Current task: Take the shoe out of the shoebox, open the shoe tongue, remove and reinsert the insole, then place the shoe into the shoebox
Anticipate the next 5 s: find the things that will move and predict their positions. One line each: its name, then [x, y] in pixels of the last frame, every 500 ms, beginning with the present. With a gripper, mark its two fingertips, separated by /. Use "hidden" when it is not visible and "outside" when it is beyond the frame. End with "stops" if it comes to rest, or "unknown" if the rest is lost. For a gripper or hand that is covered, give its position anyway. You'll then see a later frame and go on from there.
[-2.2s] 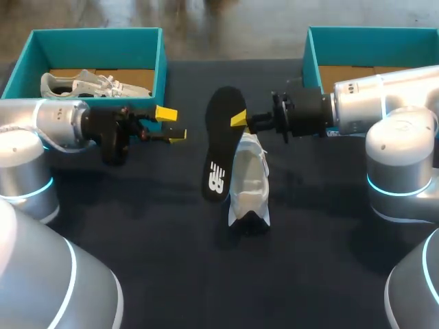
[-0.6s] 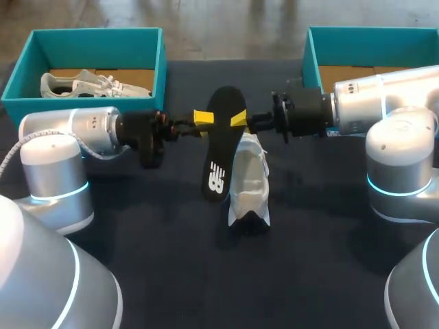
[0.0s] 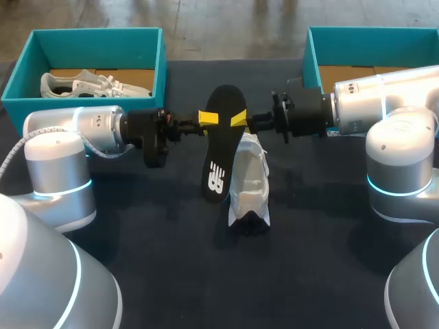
black insole with white logo: [222, 141] [223, 138] [224, 138] [223, 139] [218, 143] [211, 160] [204, 193] [202, 208] [200, 217] [200, 217] [202, 223]
robot's left gripper: [217, 119]/[219, 123] [221, 121]/[221, 122] [221, 121]/[222, 122] [221, 121]/[222, 122] [215, 126]/[216, 127] [209, 141]/[209, 142] [202, 170]/[201, 171] [199, 197]/[199, 199] [200, 194]/[199, 196] [200, 194]/[200, 196] [205, 200]/[204, 202]
robot's right gripper: [232, 123]/[232, 125] [232, 123]/[232, 125] [232, 123]/[232, 125] [231, 113]/[240, 133] [252, 115]/[268, 139] [290, 133]/[313, 157] [324, 148]/[352, 169] [352, 157]/[378, 177] stops

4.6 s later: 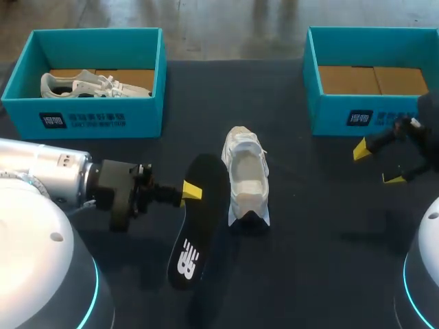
black insole with white logo: [200, 217] [202, 225] [208, 225] [217, 227] [218, 214] [225, 200] [232, 199] [239, 197] [242, 195] [241, 195] [237, 194]
robot's left gripper: [200, 194]/[200, 196] [206, 198]/[205, 200] [209, 201]/[208, 203] [218, 206]/[217, 208] [216, 195]/[215, 197] [223, 183]/[223, 185] [230, 184]/[229, 187] [239, 181]/[239, 184] [241, 181]/[241, 183] [240, 180]/[240, 182] [235, 180]/[235, 182]

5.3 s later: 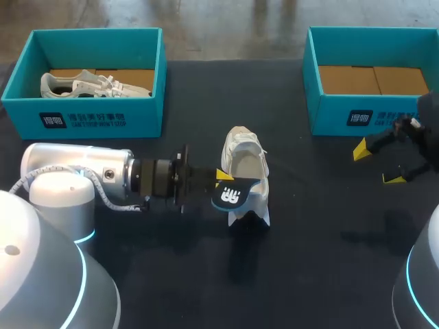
black insole with white logo: [235, 194] [234, 194] [237, 193] [243, 193] [245, 192] [244, 192] [242, 192] [240, 192] [242, 191] [244, 190] [246, 189]
robot's left gripper: [233, 180]/[233, 182] [232, 181]/[232, 183] [234, 181]/[234, 183] [240, 179]/[239, 181] [243, 180]/[243, 182] stops

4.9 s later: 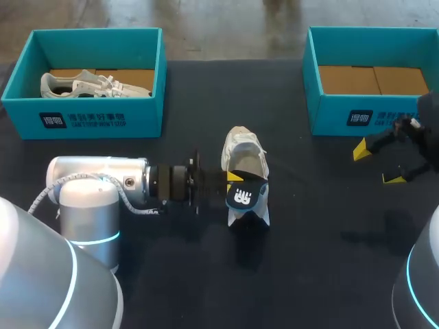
robot's left gripper: [242, 181]/[242, 183] [242, 180]/[242, 182] [244, 178]/[243, 180] [245, 177]/[245, 179] [246, 177]/[246, 179] [246, 171]/[244, 184] [246, 175]/[245, 188] [244, 178]/[243, 190] [243, 182]/[242, 190] [243, 185]/[243, 187] [243, 187]/[243, 188]

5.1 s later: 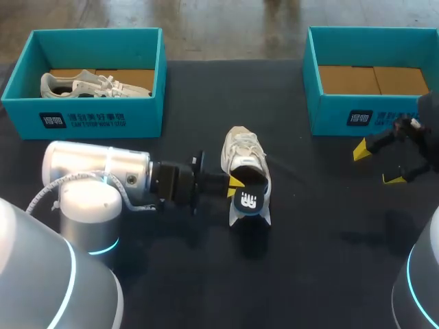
black insole with white logo: [250, 186] [250, 185] [251, 182] [251, 182] [251, 182] [251, 181] [250, 179] stops
robot's left gripper: [243, 187]/[243, 188] [244, 185]/[244, 187] [244, 180]/[244, 181] [247, 178]/[247, 179] [248, 175]/[247, 183] [248, 177]/[247, 186] [247, 185]/[247, 187] [246, 186]/[246, 187] [247, 183]/[247, 185] [248, 178]/[248, 179] [249, 173]/[248, 184]

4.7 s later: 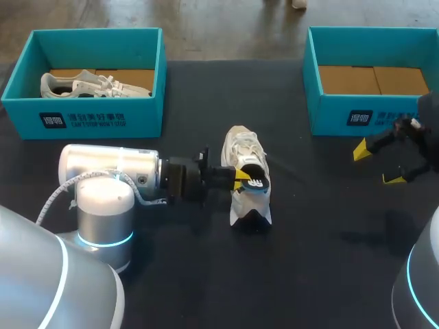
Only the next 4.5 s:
robot's left gripper: [249, 178]/[249, 179] [247, 175]/[246, 185] [245, 182]/[245, 185] [244, 184]/[244, 185] [244, 180]/[244, 181] [246, 177]/[245, 178] [244, 175]/[242, 187] [245, 181]/[243, 188] [241, 182]/[241, 183] [243, 180]/[243, 180]

